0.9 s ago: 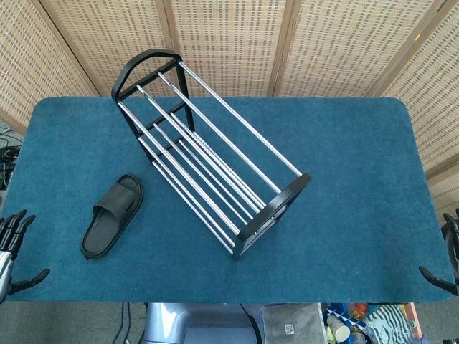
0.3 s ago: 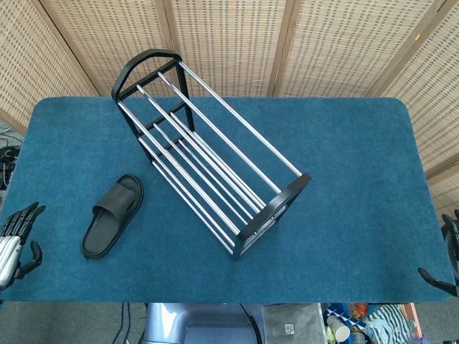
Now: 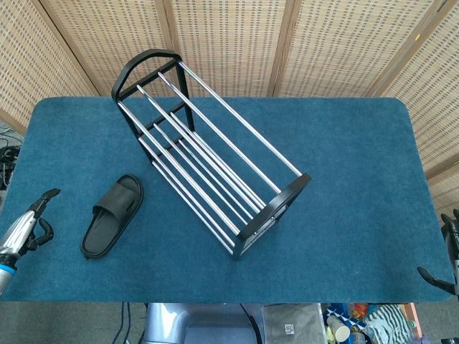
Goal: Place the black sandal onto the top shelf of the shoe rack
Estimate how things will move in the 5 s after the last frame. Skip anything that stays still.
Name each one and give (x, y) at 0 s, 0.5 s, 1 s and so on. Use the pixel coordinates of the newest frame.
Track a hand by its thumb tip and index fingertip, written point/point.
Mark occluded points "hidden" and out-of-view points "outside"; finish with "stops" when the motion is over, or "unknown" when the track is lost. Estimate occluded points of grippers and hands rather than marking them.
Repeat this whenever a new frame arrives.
black sandal: (113, 216) (113, 216) (124, 225) (136, 239) (141, 248) (142, 249) (142, 249) (142, 249) (144, 249) (142, 246) (126, 238)
left robot hand: (40, 219)/(60, 190) (77, 201)/(95, 178) (117, 210)/(134, 186) (139, 240)/(160, 213) (142, 264)/(167, 226) (121, 270)/(141, 223) (108, 271)/(122, 222) (117, 271)/(130, 224) (127, 270)/(140, 225) (131, 267)/(141, 225) (117, 261)/(123, 218)

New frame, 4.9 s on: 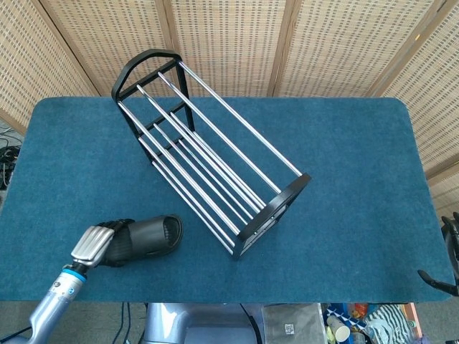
black sandal: (133, 242) (95, 223) (108, 194) (136, 172) (169, 159) (173, 151) (177, 149) stops
left robot hand: (123, 264)/(132, 221) (92, 249)/(87, 204) (103, 220)/(96, 174) (128, 199)/(122, 153) (160, 186)/(155, 142) (164, 176)/(158, 133) (164, 172)/(161, 125) (160, 172)/(158, 123) (146, 182)/(144, 130) (111, 204)/(107, 148) (76, 221)/(67, 165)

